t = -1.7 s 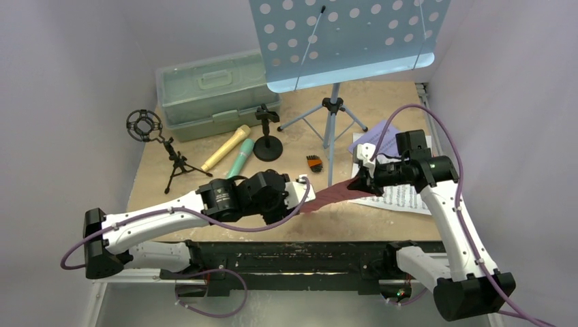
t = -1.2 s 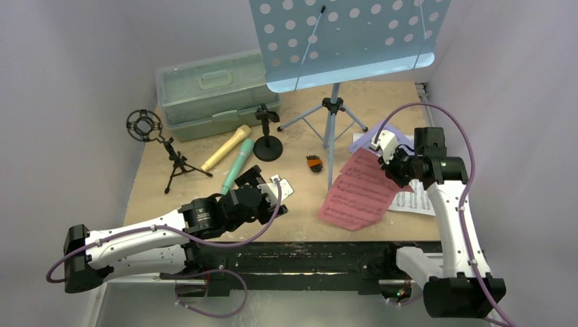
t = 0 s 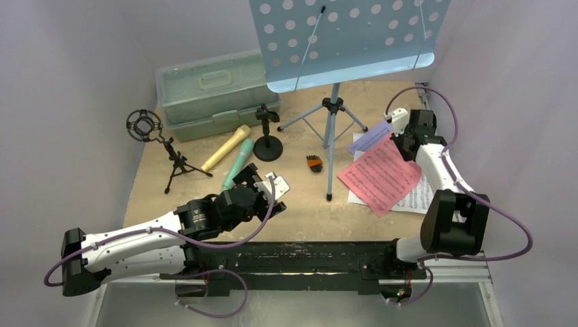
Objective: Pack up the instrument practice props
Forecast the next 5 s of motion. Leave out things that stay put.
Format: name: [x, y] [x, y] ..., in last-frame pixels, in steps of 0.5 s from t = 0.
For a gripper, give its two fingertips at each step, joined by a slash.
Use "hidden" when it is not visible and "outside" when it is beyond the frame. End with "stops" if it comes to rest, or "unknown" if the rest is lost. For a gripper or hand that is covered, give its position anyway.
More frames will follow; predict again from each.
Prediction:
robot's left gripper: [257, 173]/[276, 198] [257, 172]/[276, 197] [256, 171]/[275, 196] [255, 170]/[275, 194] [253, 167]/[274, 190] [276, 156]/[297, 177] [273, 160]/[295, 180] [251, 157]/[275, 177] stops
robot's right gripper: [408, 155]/[411, 153] [401, 156]/[422, 147] [382, 157]/[404, 145] [361, 165]/[378, 145] [354, 181]/[366, 157] [352, 184]/[363, 159] [352, 143]/[365, 140] [344, 109]/[346, 118] [345, 105]/[346, 112] [342, 104]/[343, 108] [344, 103]/[344, 103]

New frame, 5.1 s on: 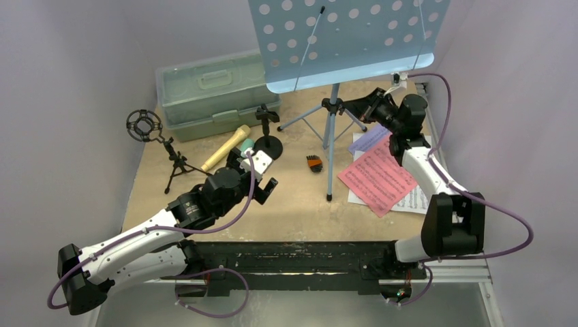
robot's right gripper: [344, 103]/[344, 103] [338, 109]/[343, 104] [343, 109]/[350, 105] [345, 110]/[348, 109] [343, 110]/[346, 108] [342, 110]/[343, 110] [344, 113]/[344, 112] [343, 123]/[349, 110] [345, 130]/[358, 111] [352, 141]/[365, 123] [350, 143]/[358, 135]

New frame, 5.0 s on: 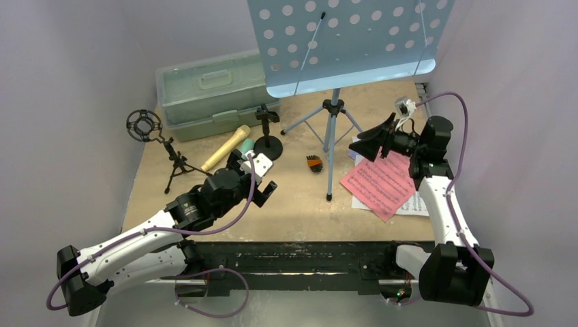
robot's right gripper: [350, 144]/[358, 135] [351, 129]/[355, 136] [351, 126]/[356, 130] [343, 122]/[349, 120] [343, 113]/[345, 118] [344, 107]/[345, 114] [344, 106]/[344, 111] [344, 106]/[345, 110] [344, 106]/[346, 109] [346, 106]/[348, 107] [346, 105]/[350, 105]

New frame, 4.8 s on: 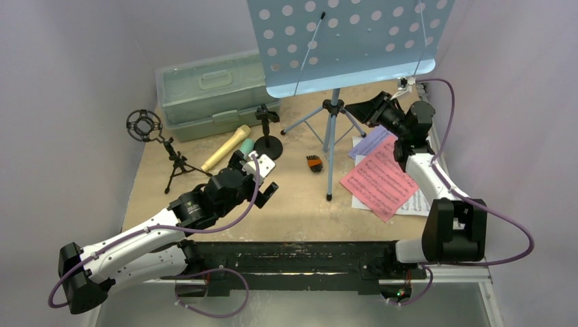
robot's right gripper: [346, 105]/[349, 106] [345, 106]/[352, 106] [345, 112]/[353, 111] [344, 113]/[350, 116] [341, 111]/[345, 116] [341, 110]/[343, 113] [341, 112]/[342, 113] [344, 113]/[345, 112] [342, 118]/[353, 106] [340, 138]/[357, 120] [348, 148]/[363, 131]

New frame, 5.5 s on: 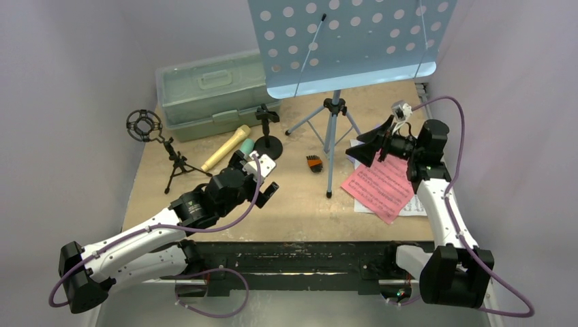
robot's right gripper: [347, 149]/[357, 137] [347, 140]/[354, 139] [350, 125]/[355, 132] [353, 116]/[360, 119] [342, 117]/[350, 114] [343, 109]/[347, 105] [343, 110]/[343, 110] [344, 110]/[344, 109] [346, 110]/[346, 105] [351, 127]/[357, 111] [343, 136]/[354, 126]

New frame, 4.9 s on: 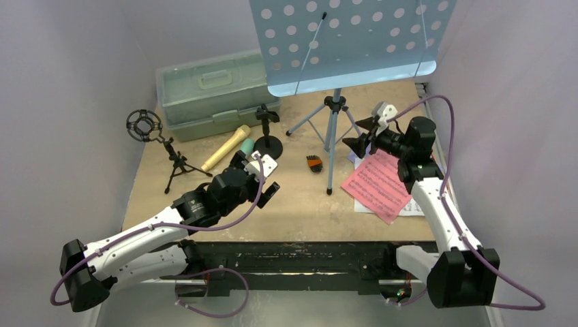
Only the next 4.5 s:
robot's left gripper: [249, 164]/[271, 185] [249, 164]/[271, 185] [249, 164]/[271, 185] [249, 165]/[271, 185] [249, 165]/[271, 185] [249, 165]/[271, 185] [257, 165]/[279, 187] [291, 190]/[310, 208] [302, 183]/[325, 198] [319, 164]/[336, 171]
robot's right gripper: [343, 139]/[356, 123] [349, 116]/[352, 123] [345, 103]/[346, 109] [344, 102]/[346, 109] [343, 105]/[345, 109] [344, 104]/[346, 105] [344, 132]/[356, 118] [346, 157]/[356, 134] [348, 158]/[359, 133] [351, 156]/[362, 132]

